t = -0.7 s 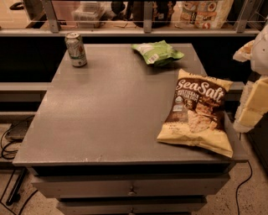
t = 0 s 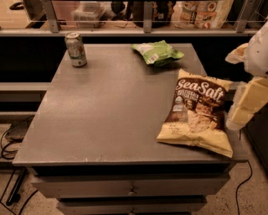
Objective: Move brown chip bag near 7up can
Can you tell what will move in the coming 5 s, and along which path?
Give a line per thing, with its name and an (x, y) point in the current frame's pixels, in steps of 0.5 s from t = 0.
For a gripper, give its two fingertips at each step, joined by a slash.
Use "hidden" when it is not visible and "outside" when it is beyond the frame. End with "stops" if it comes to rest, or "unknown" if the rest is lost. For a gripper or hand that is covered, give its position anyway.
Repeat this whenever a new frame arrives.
brown chip bag: (197, 113) (197, 113) (197, 113) (197, 113) (197, 114) (197, 114) (197, 114) (197, 114) (197, 114) (195, 112) (188, 106)
robot gripper: (231, 126)/(227, 60) (219, 127)/(218, 65) (206, 127)/(209, 71) (198, 128)/(202, 76) (198, 128)/(200, 81) (198, 128)/(198, 85) (197, 127)/(197, 87) (196, 127)/(196, 87) (196, 127)/(196, 87) (194, 125)/(195, 85) (186, 119)/(191, 80)

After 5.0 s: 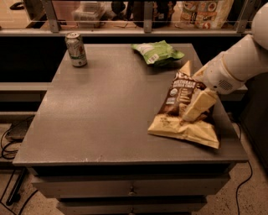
brown chip bag: (188, 106) (185, 103) (182, 100) (182, 99) (182, 99) (182, 98) (170, 88) (150, 74) (129, 64) (116, 60) (114, 61)
robot gripper: (186, 119)/(191, 80) (178, 115)/(183, 75) (170, 110)/(176, 69) (167, 100)/(172, 75) (168, 95)/(172, 79) (169, 94)/(172, 81) (161, 81)/(163, 71) (145, 65)/(147, 55) (123, 55)/(125, 46) (109, 50)/(111, 41) (108, 50)/(110, 41)

